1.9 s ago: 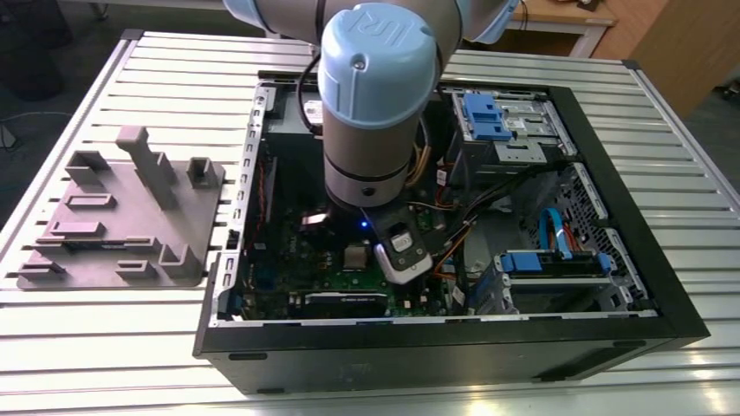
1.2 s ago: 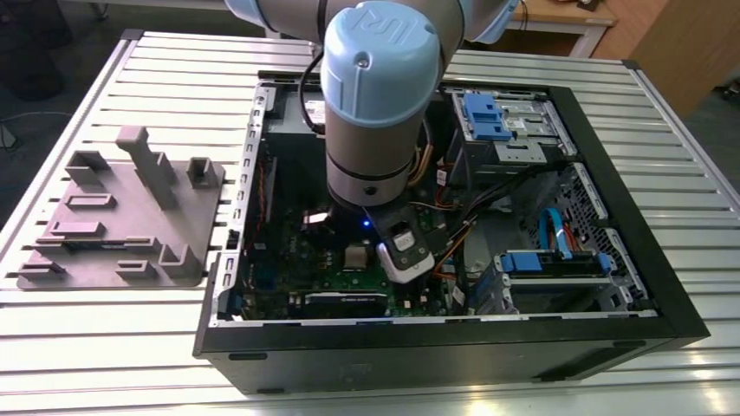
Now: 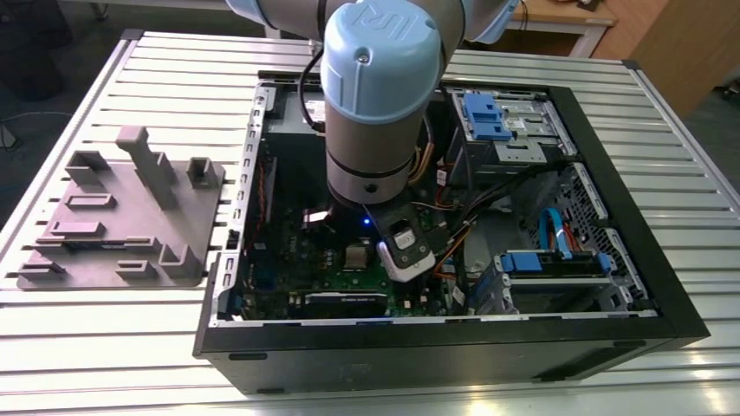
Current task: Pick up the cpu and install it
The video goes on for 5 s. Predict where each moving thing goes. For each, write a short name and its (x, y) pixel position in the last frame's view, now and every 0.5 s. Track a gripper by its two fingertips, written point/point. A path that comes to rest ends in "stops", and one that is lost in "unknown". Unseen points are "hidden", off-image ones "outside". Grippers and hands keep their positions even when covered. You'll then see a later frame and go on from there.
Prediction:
gripper: (377, 261)/(350, 262) (377, 261)/(350, 262) (370, 262)/(357, 262) (364, 262)/(364, 262) (364, 262)/(364, 262) (363, 263)/(363, 263) (363, 263)/(362, 263) (363, 263)/(362, 263) (362, 262)/(362, 262) (363, 260)/(363, 260) (363, 256)/(363, 256)

